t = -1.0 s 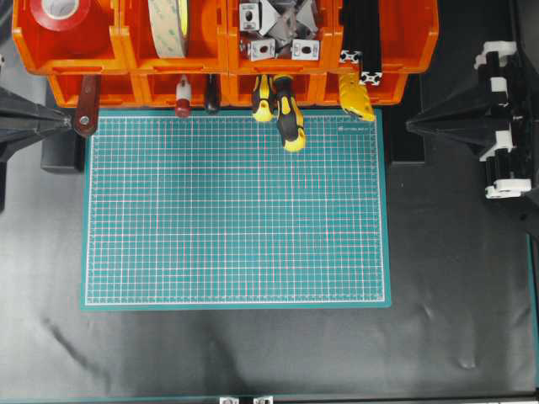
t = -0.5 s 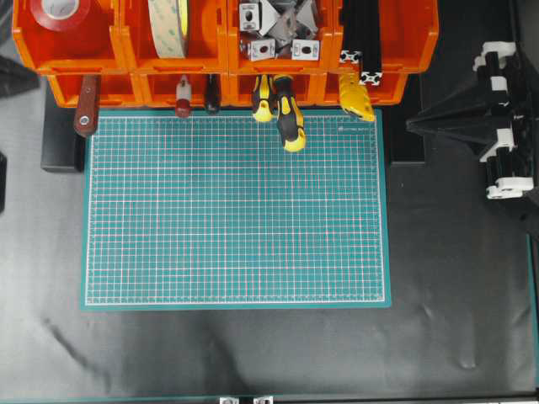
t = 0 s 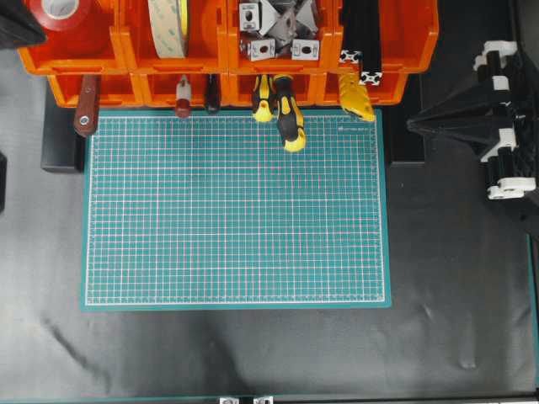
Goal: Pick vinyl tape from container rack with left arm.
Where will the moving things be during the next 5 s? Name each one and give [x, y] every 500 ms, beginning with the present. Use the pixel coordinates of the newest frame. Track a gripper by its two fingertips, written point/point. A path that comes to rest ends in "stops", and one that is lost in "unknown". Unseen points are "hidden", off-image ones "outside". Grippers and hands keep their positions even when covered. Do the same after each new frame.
red vinyl tape roll: [61, 8] [61, 8] [61, 8] [61, 8] [61, 8] [59, 3] hidden hidden [214, 215] [217, 217] [219, 216]
robot's left gripper: [50, 31]/[49, 49] outside/[69, 66] [77, 8]/[78, 78] outside/[76, 67] outside/[78, 65] [72, 23]/[73, 43] [70, 1]/[70, 24] [166, 195]/[160, 216] [207, 233]/[202, 249] [220, 234]/[214, 250] [224, 206]/[205, 264]

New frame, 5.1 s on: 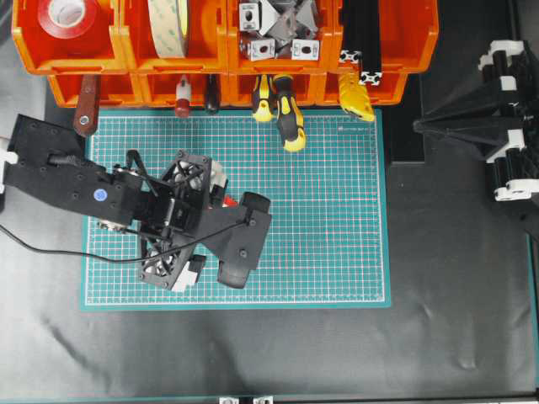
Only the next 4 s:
robot's left gripper: [223, 205]/[204, 263] [209, 233]/[207, 240] [216, 226]/[210, 242] [225, 204]/[205, 263] [213, 187]/[195, 258] [162, 170]/[140, 248] [152, 166]/[130, 245] [144, 162]/[122, 242] [139, 160]/[116, 241]

